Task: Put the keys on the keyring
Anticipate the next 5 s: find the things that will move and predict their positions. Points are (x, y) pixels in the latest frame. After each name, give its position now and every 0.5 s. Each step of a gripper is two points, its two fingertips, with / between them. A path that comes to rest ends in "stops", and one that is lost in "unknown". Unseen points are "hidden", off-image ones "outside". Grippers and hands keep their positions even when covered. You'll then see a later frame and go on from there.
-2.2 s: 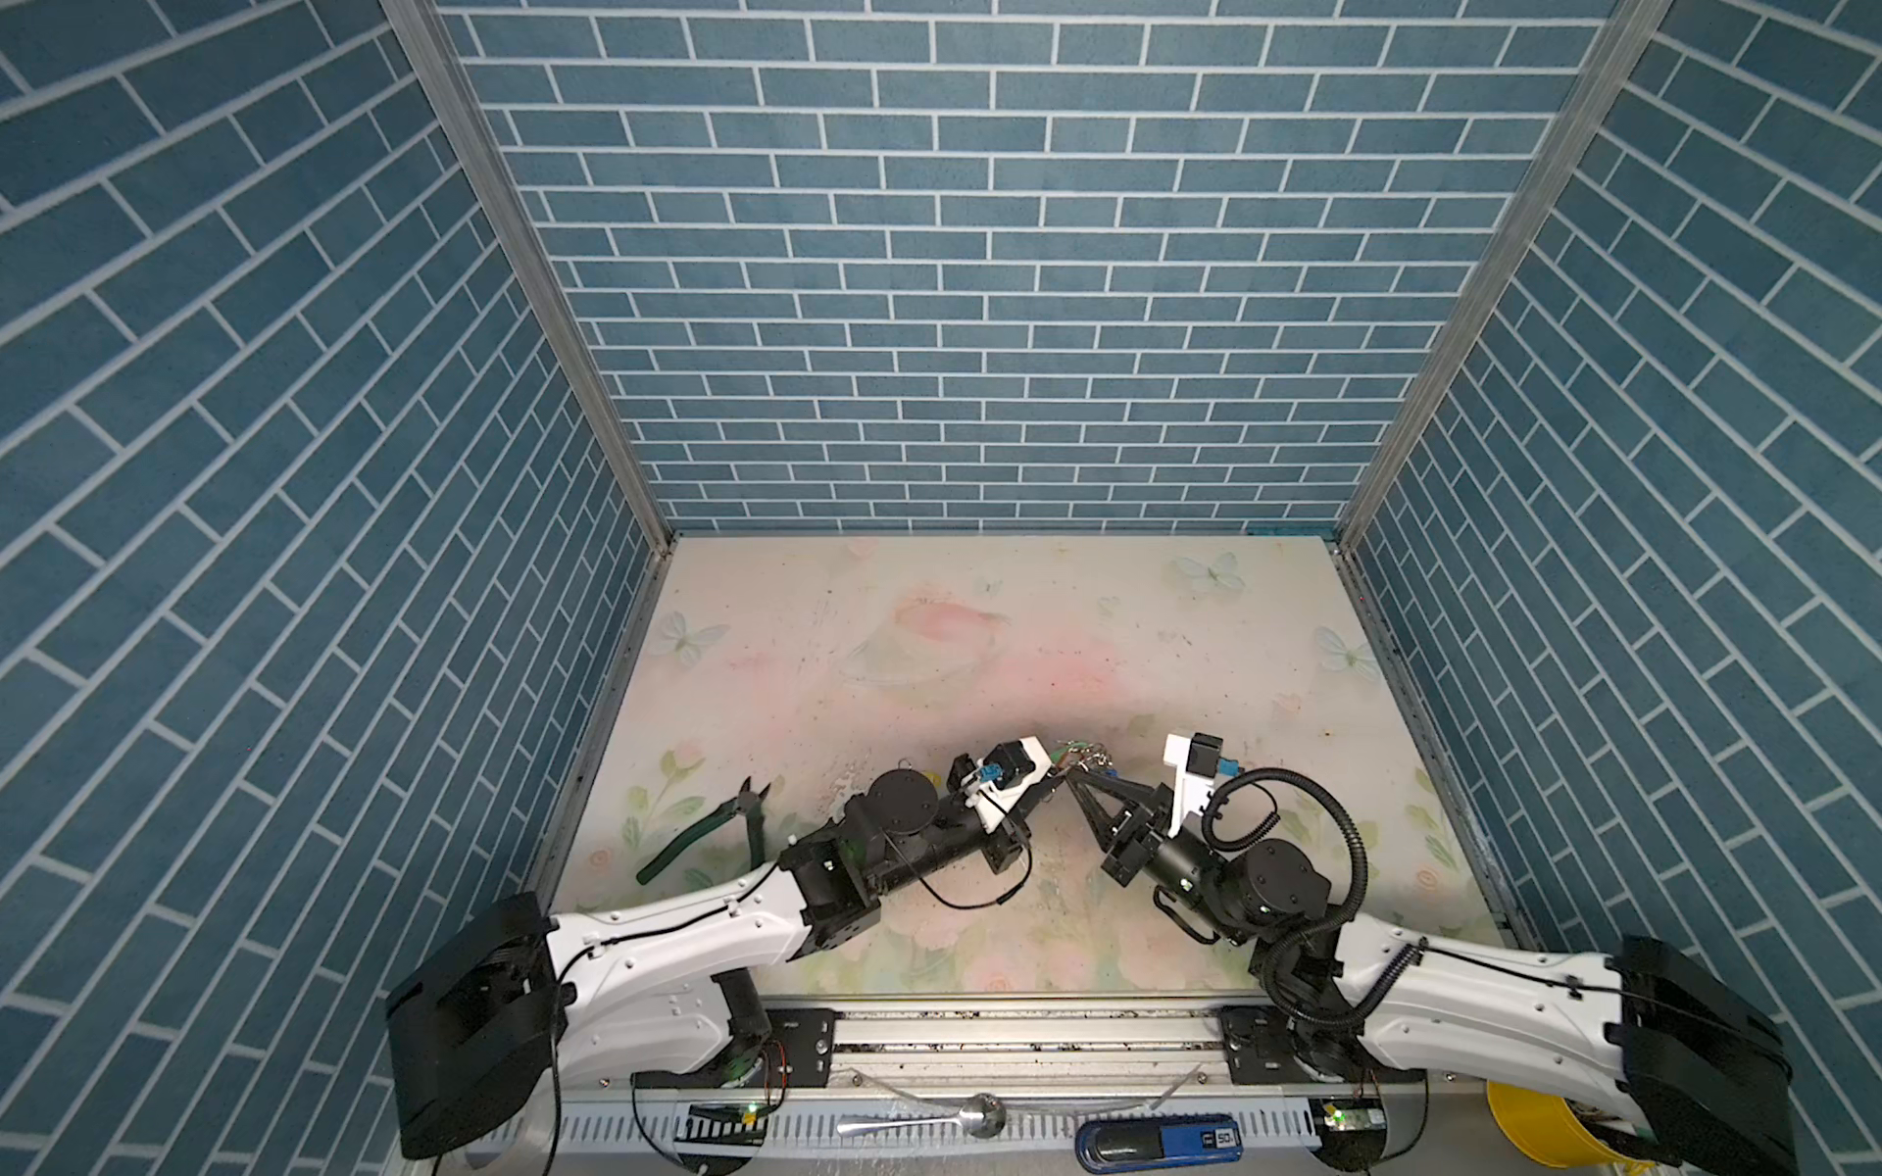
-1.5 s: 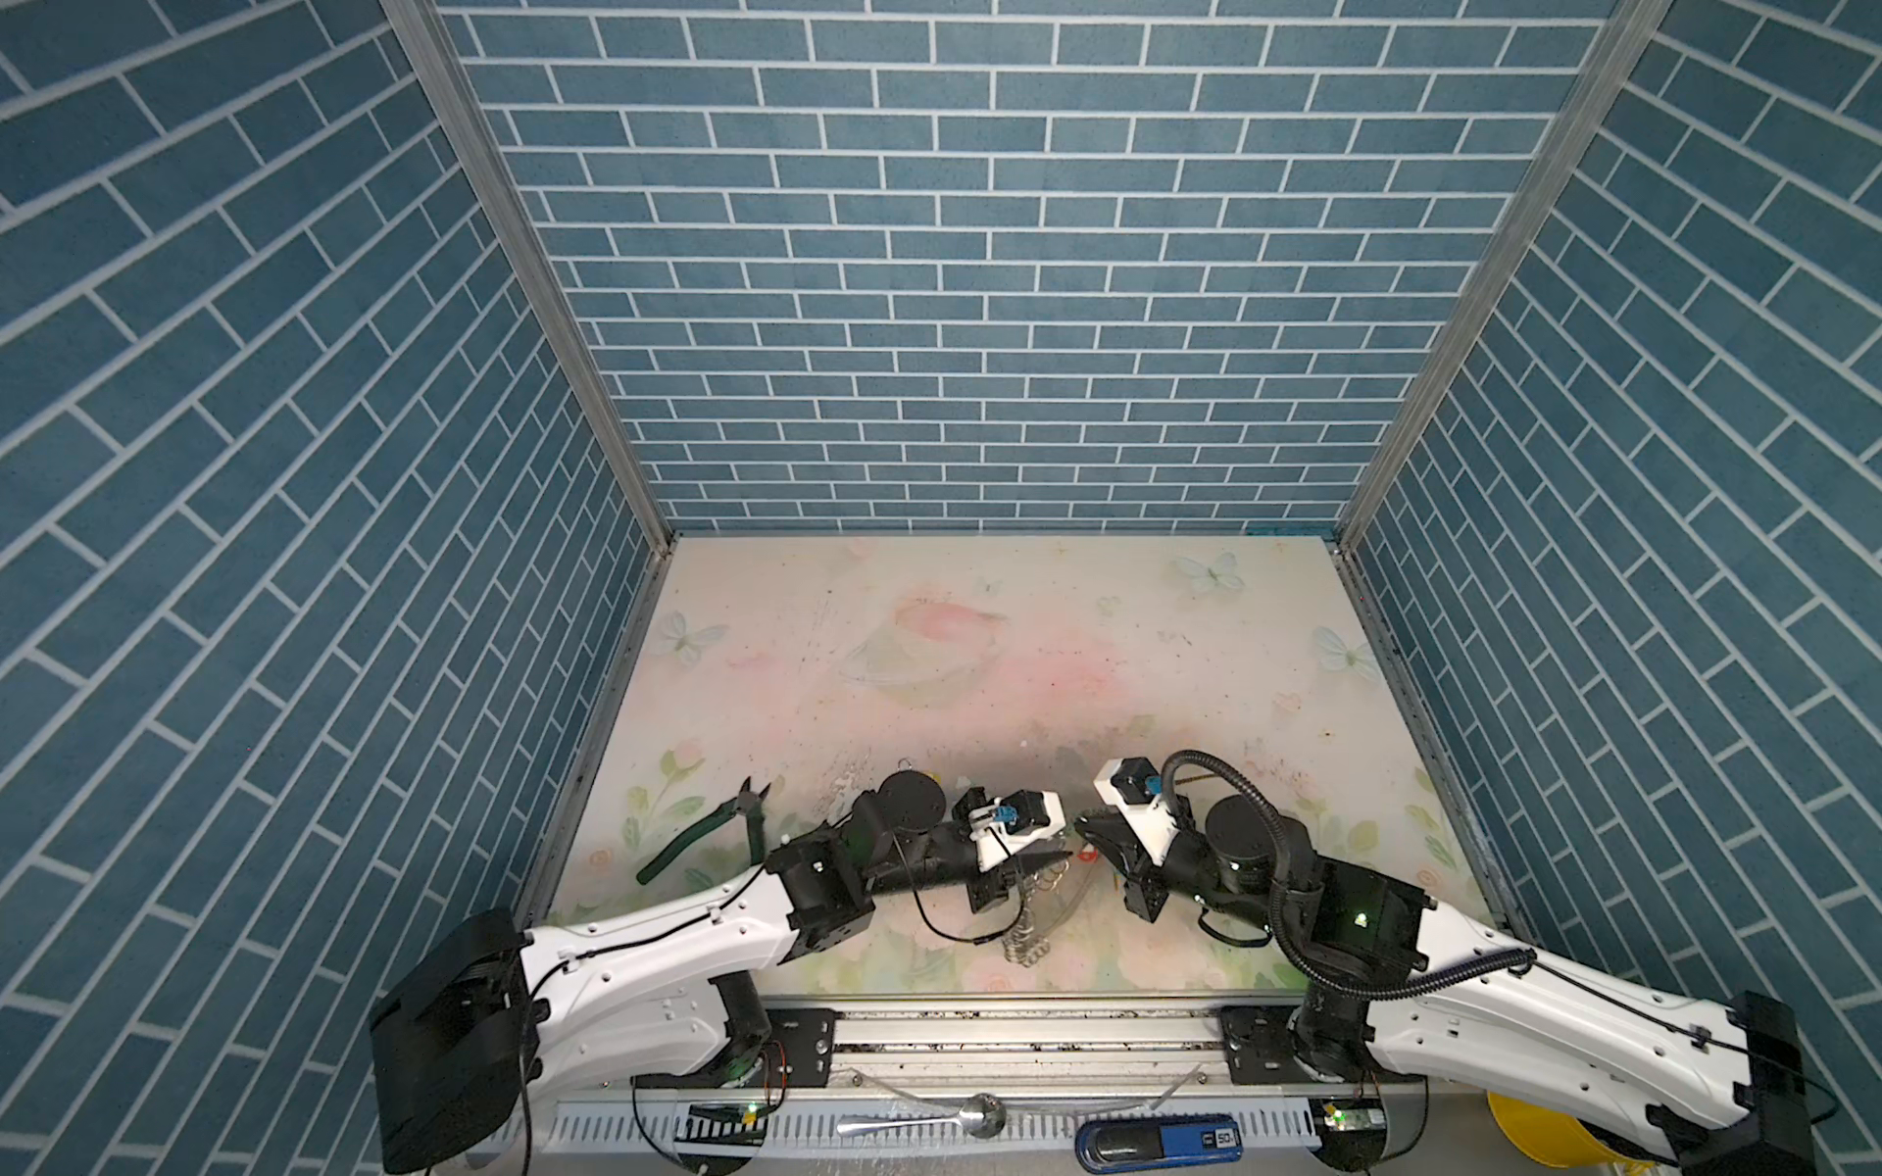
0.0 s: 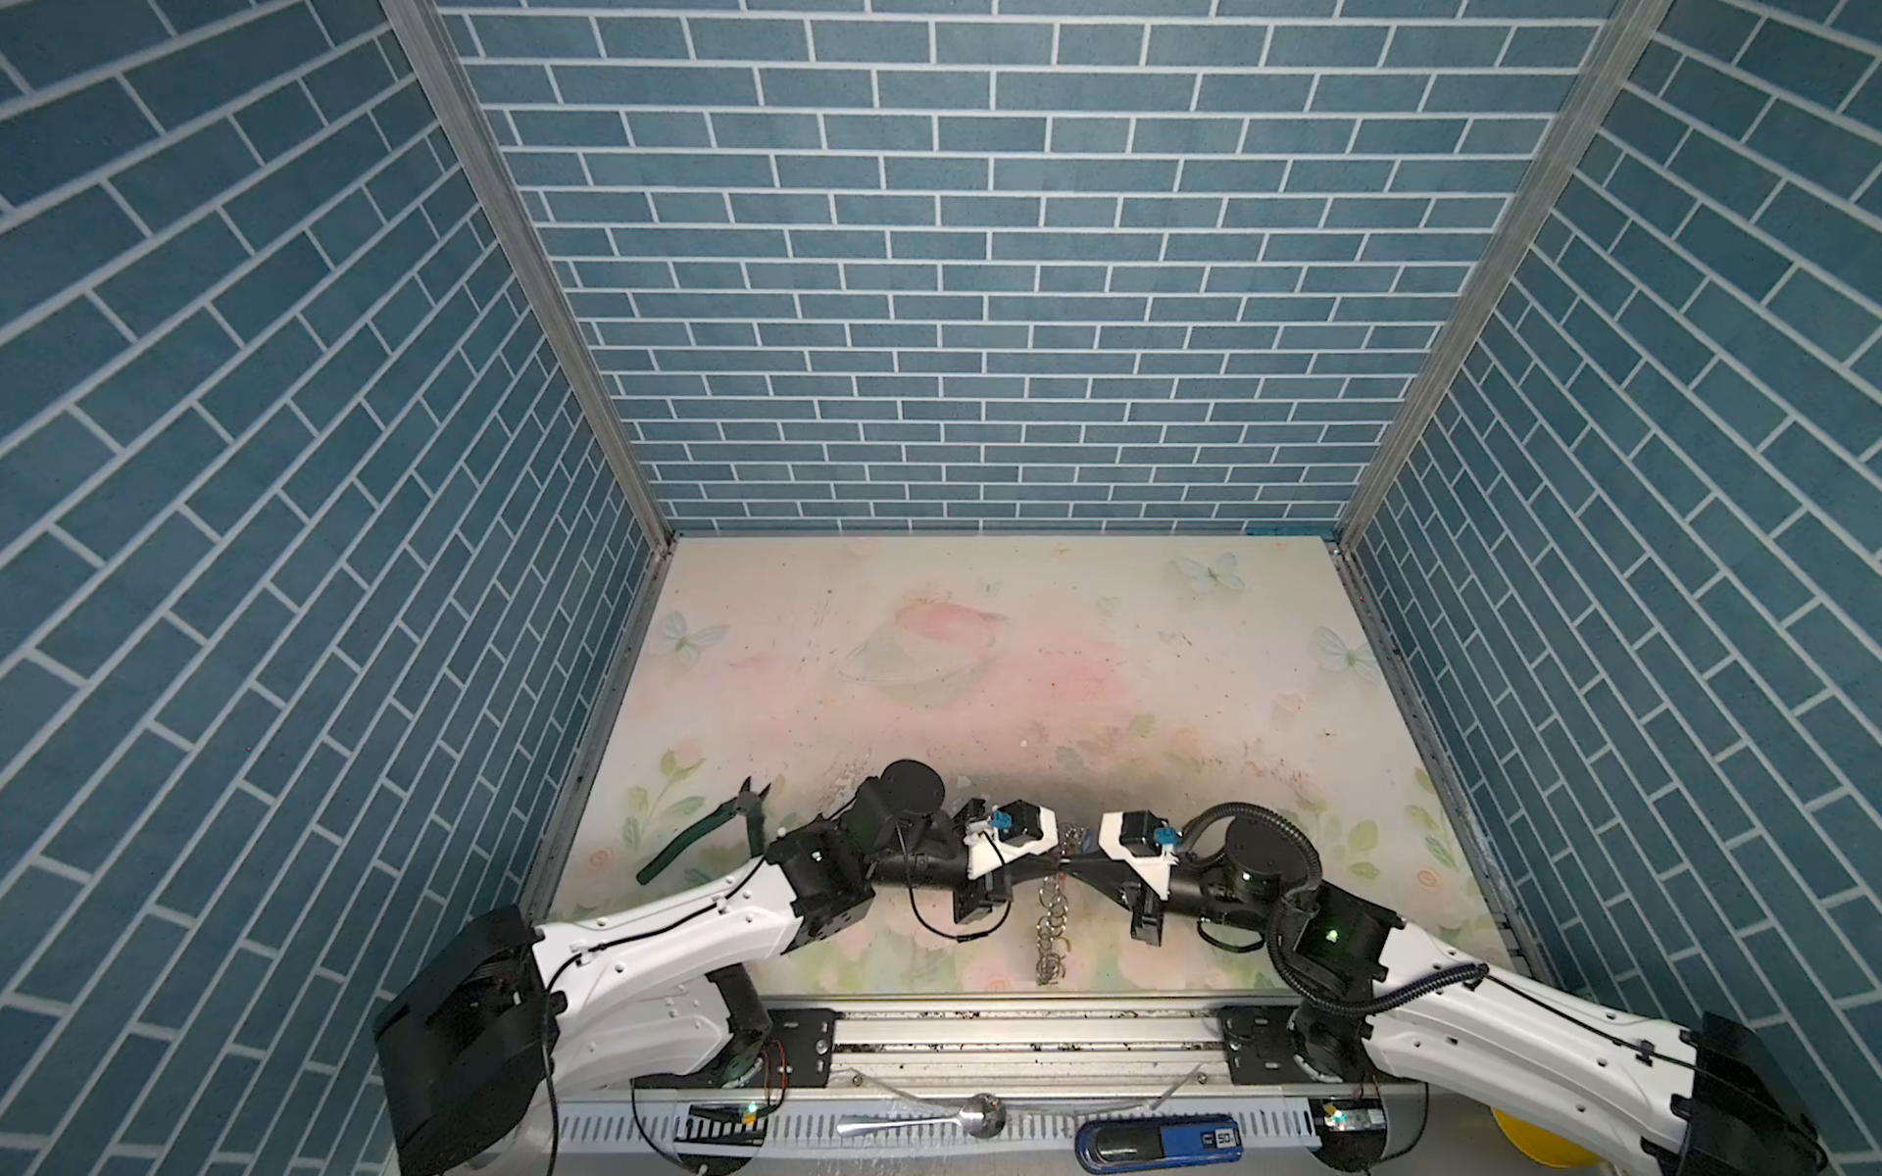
robot's left gripper: (1057, 866)/(1058, 871) (1052, 866)/(1052, 866) (1049, 860)/(1049, 861) (1050, 860)/(1050, 860) (1051, 844)/(1053, 855) (1051, 849)/(1051, 850) (1048, 838)/(1048, 839) (1051, 849)/(1052, 850) (1050, 841)/(1051, 847) (1041, 811)/(1048, 833) (1058, 833)/(1059, 836)

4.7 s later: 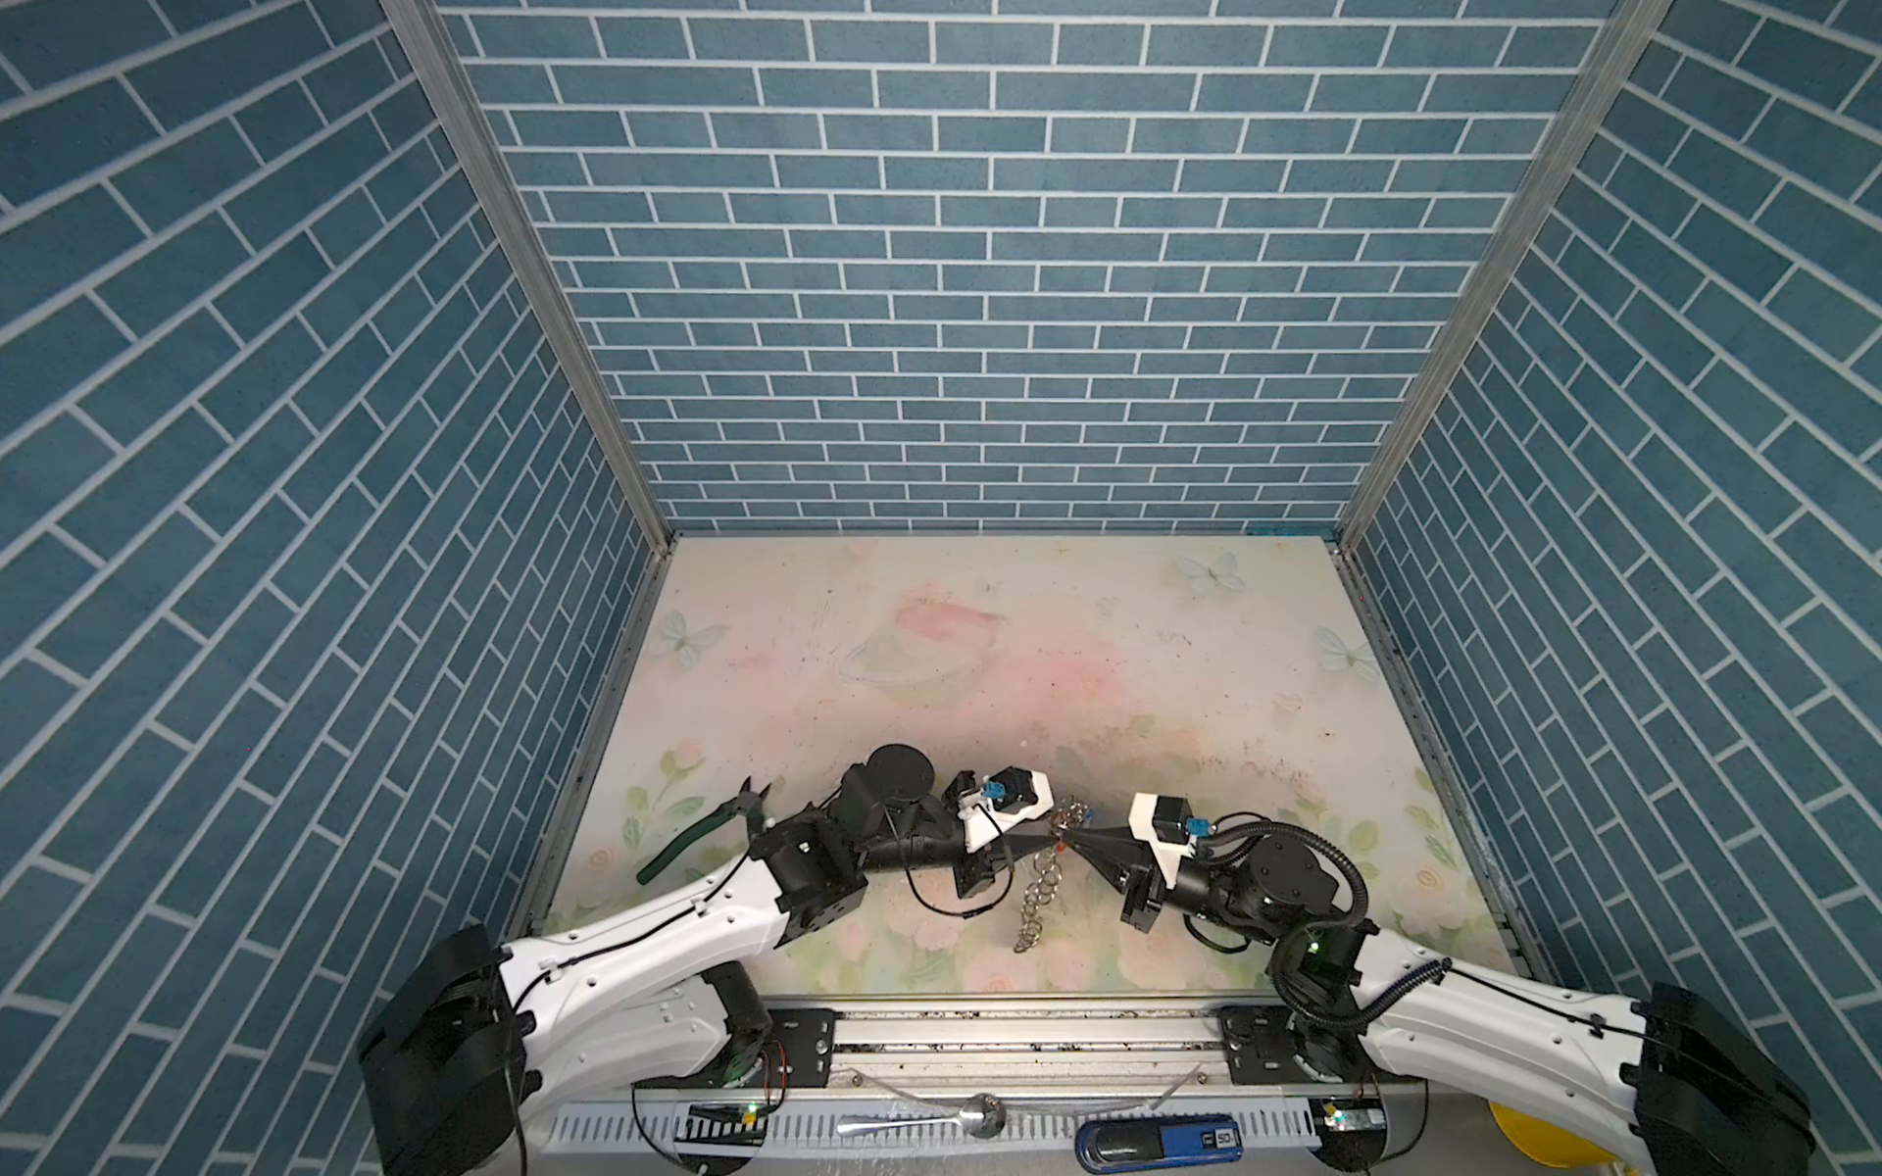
large metal keyring with small rings: (1047, 876) (1041, 879) (1006, 864) (1030, 890) (1045, 911) (1022, 893) (1028, 886) (1034, 880) (1042, 883) (1050, 891) (1050, 907)
robot's left gripper: (1051, 816)/(1057, 839) (1059, 834)/(1059, 835) (1054, 829)/(1054, 830) (1050, 856)/(1050, 857) (1051, 857)/(1051, 858) (1057, 852)/(1057, 853) (1057, 840)/(1059, 857) (1054, 823)/(1057, 842) (1060, 839)/(1060, 840) (1057, 833)/(1057, 834) (1047, 856)/(1047, 857)

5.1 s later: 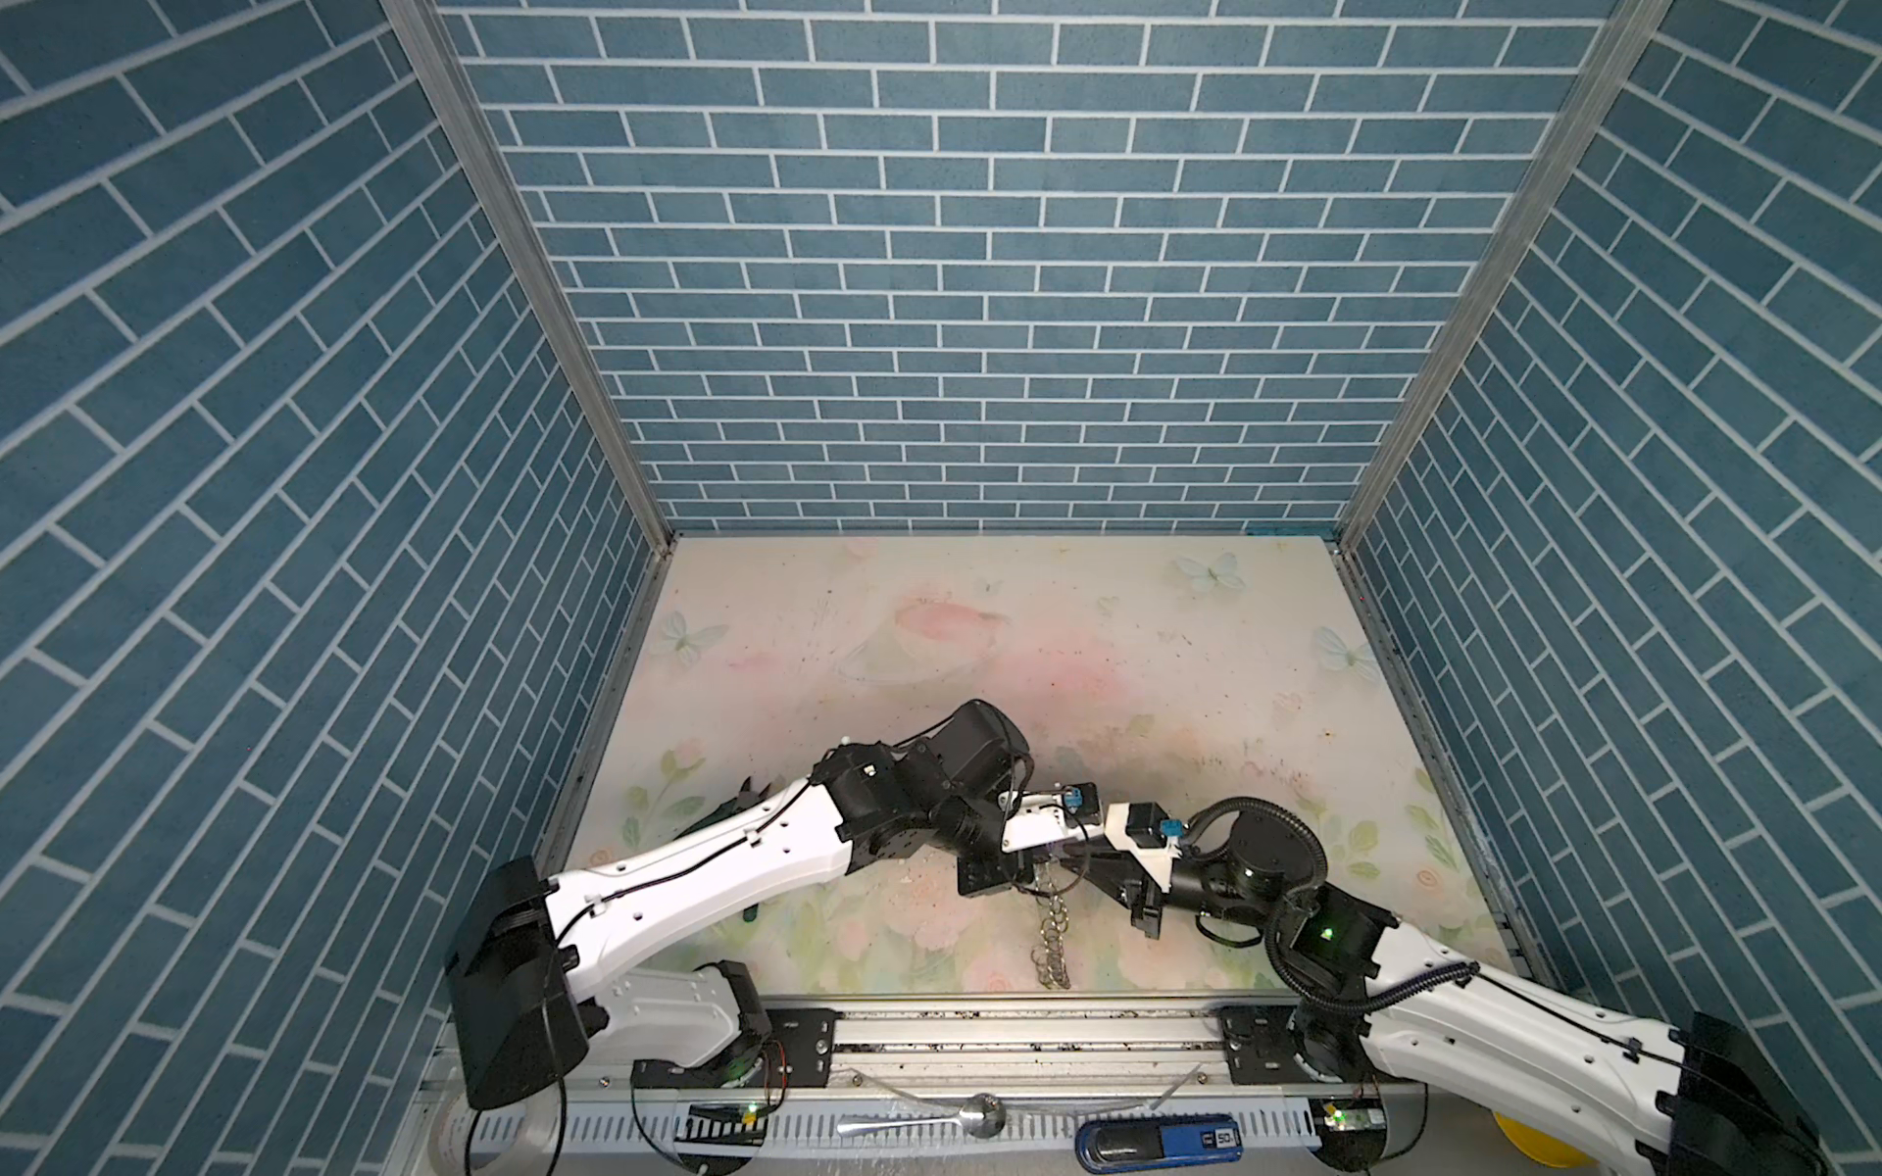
large metal keyring with small rings: (1050, 911) (1055, 906) (1059, 907) (1060, 909) (1056, 911) (1064, 879) (1059, 882) (1054, 885) (1019, 848) (980, 805) (894, 775)
robot's left gripper: (1046, 858)/(1046, 859) (1047, 859)/(1047, 859) (1043, 861)/(1043, 861) (1061, 853)/(1061, 853) (1060, 854)/(1060, 855) (1043, 823)/(1046, 841) (1062, 824)/(1064, 834) (1064, 833)/(1065, 841) (1062, 835)/(1062, 836) (1000, 766)/(1000, 767) (867, 708)/(868, 708)
robot's right gripper: (1061, 862)/(1063, 852) (1057, 867)/(1059, 855) (1053, 868)/(1055, 855) (1064, 860)/(1067, 845) (1063, 858)/(1063, 857) (1076, 837)/(1077, 836) (1070, 836)/(1070, 836) (1069, 839)/(1069, 838) (1068, 837)/(1068, 835) (1087, 793)/(1115, 766) (1009, 751)/(1037, 739)

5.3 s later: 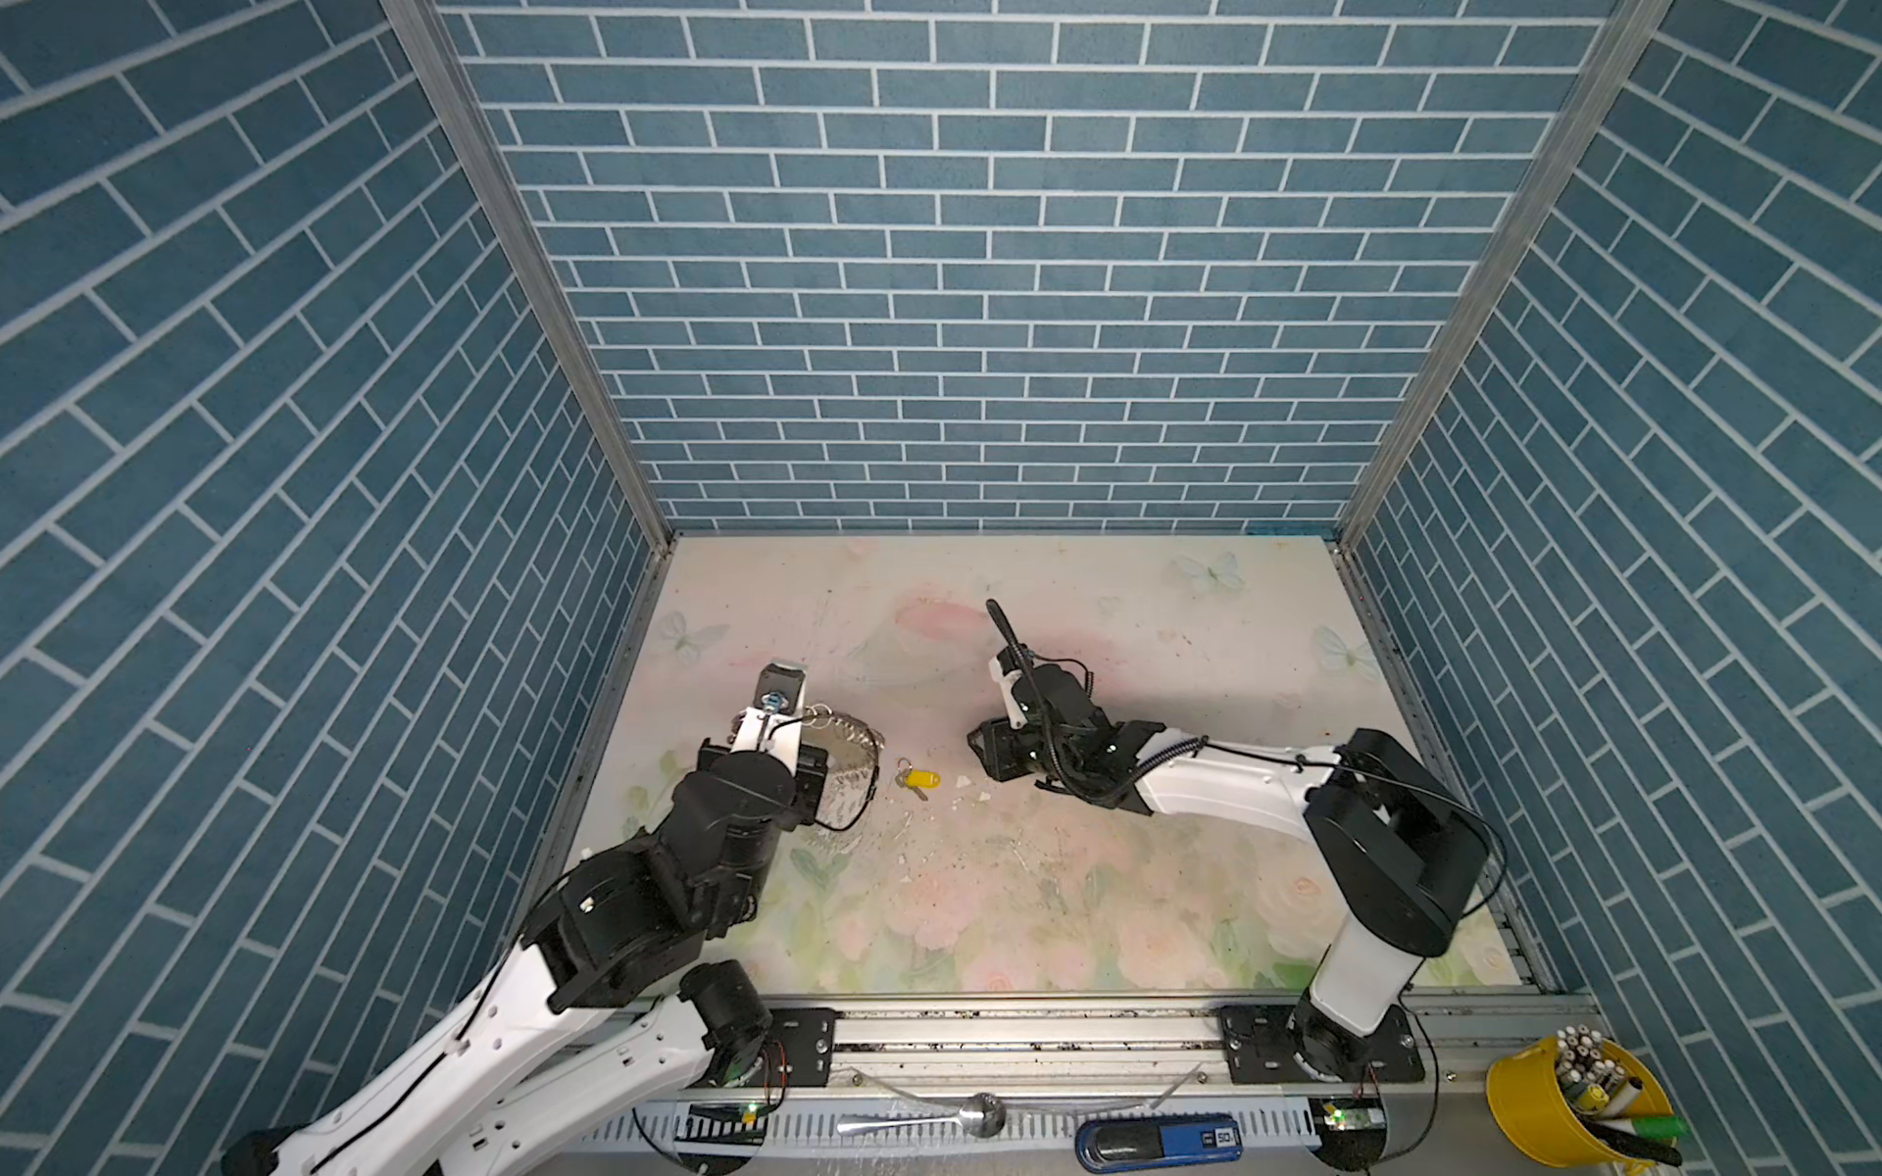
large metal keyring with small rings: (835, 761) (802, 765) (788, 776) (789, 771) (794, 764) (958, 782) (1015, 824) (1047, 856) stops
key with yellow tag: (917, 779) hidden hidden hidden hidden hidden hidden (1047, 822) stops
robot's left gripper: (791, 709)/(792, 709) (724, 723)/(725, 723) (724, 724)/(725, 724) (727, 724)/(728, 724) (779, 722)/(779, 722) (933, 751)/(933, 752) (1011, 776)/(1011, 776) (1038, 803)/(1039, 803) stops
robot's right gripper: (968, 740)/(994, 734) (901, 762)/(924, 756) (899, 768)/(915, 764) (901, 767)/(901, 767) (952, 757)/(952, 757) (1055, 774)/(1055, 773) (1055, 808)/(1056, 808) stops

